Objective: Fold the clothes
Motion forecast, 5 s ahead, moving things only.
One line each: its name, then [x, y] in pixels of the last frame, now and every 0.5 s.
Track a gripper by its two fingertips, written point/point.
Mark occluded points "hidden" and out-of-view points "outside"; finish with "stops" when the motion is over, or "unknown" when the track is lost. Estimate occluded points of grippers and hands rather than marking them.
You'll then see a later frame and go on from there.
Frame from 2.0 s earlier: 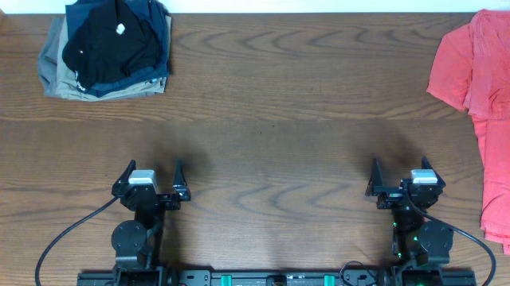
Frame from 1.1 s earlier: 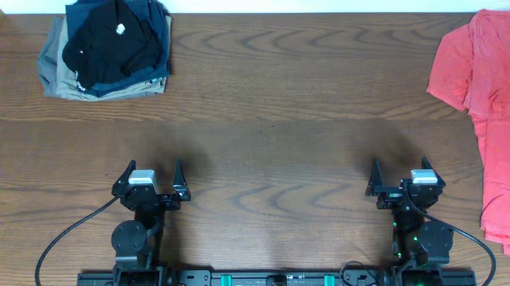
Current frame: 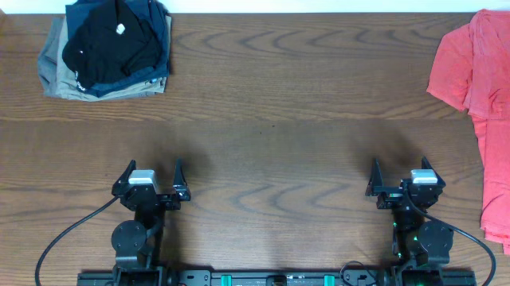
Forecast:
red printed T-shirt: [488, 115] [488, 115] [488, 115] [488, 115] [488, 115] [488, 115] [488, 115] [488, 115] [488, 115] [483, 116] [339, 107]
robot's right gripper: [376, 160]/[420, 159] [376, 160]/[420, 159] [339, 180]/[366, 161] [348, 179]/[374, 154] [405, 89]/[450, 102] [417, 51]/[460, 57] [430, 77]/[463, 85] [428, 83]/[448, 88] [437, 89]/[437, 89] [419, 60]/[419, 60] [254, 85]/[254, 85]

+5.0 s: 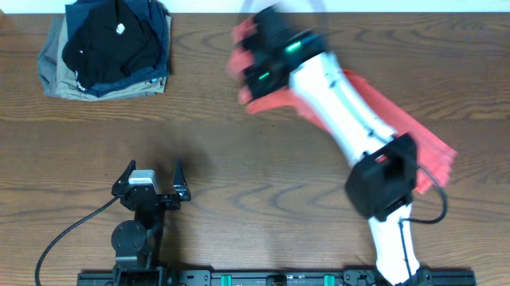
red printed T-shirt: [339, 107] [283, 124] [265, 146] [258, 153] stops
robot's left gripper: [136, 162]/[178, 161] [136, 162]/[178, 161] [134, 163]/[176, 161] [130, 164]/[172, 160] [135, 162]/[177, 161] [135, 162]/[177, 161] [135, 162]/[177, 161] [135, 162]/[177, 161] [135, 162]/[177, 161] [135, 162]/[177, 161] [147, 164]/[183, 160]
robot's right gripper: [254, 85]/[254, 85] [212, 140]/[214, 138] [189, 187]/[189, 187] [191, 189]/[218, 168] [265, 128]/[303, 120] [355, 104]/[395, 110] [394, 124]/[430, 143] [392, 144]/[425, 170] [406, 139]/[431, 169] [394, 149]/[418, 179] [385, 159]/[404, 184]

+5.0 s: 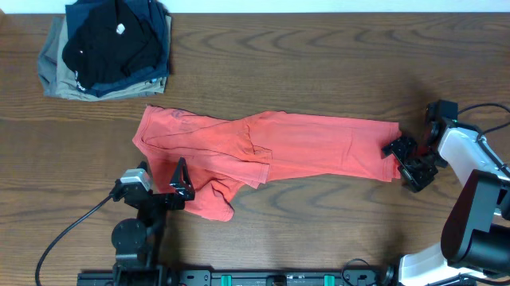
robot's left gripper: [147, 164]/[183, 160] [174, 168]/[205, 168] [172, 162]/[207, 160] [191, 152]/[223, 140] [216, 167]/[249, 153] [225, 168]/[258, 153] [232, 179]/[263, 161] [236, 181]/[261, 167] [252, 185]/[278, 171] [251, 178]/[272, 163] [253, 182]/[273, 167]

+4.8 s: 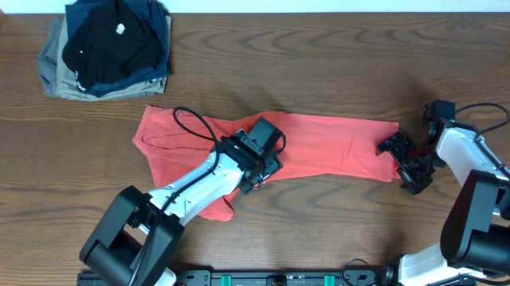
robot's left gripper: [253, 179]/[273, 165] [255, 181]/[271, 169] [256, 181]/[268, 172] [258, 180]/[264, 175] [259, 178]/[260, 178] [258, 172]/[258, 171] [250, 172]/[251, 171] [216, 159]/[217, 159] [197, 164]/[198, 164] [154, 174]/[155, 173] [143, 180]/[144, 179]
robot's right gripper: [380, 156]/[402, 186] [380, 156]/[402, 186] [380, 156]/[402, 186] [380, 156]/[402, 186] [380, 156]/[402, 186] [380, 156]/[402, 186] [380, 156]/[402, 186] [380, 154]/[403, 183] [368, 161]/[379, 174] [350, 142]/[370, 162] [348, 153]/[367, 172]

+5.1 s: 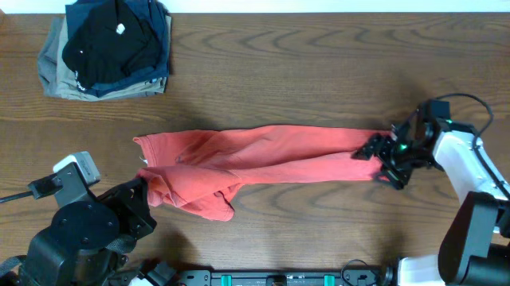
robot's right gripper: [354, 158]/[374, 179] [375, 164]/[398, 189] [383, 157]/[402, 179] [387, 150]/[401, 164] [386, 157]/[401, 172] [390, 159]/[400, 168] [390, 161]/[399, 169] [392, 165]/[395, 168] [392, 165]/[395, 168] [395, 165]/[399, 169] [395, 165]/[399, 169]

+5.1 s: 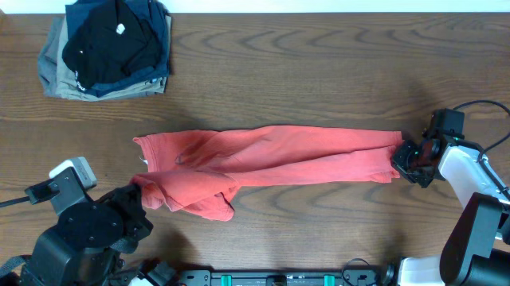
red printed T-shirt: [253, 162] [253, 162] [253, 162] [253, 162] [254, 163] [261, 164] [259, 170] [251, 195] [304, 129] [299, 28] [312, 79]
robot's left gripper: [136, 187]/[137, 186] [136, 187]/[137, 186] [136, 187]/[137, 186] [136, 187]/[137, 186] [136, 186]/[137, 186] [151, 167]/[152, 166] [101, 175]/[102, 174] [66, 159]/[66, 158] outside outside [206, 43]/[207, 43]
robot's right gripper: [395, 165]/[399, 169] [390, 163]/[397, 170] [390, 164]/[397, 171] [393, 167]/[395, 168] [393, 172]/[393, 172] [417, 146]/[417, 146] [473, 130]/[473, 130] outside [483, 14]/[483, 14] outside outside

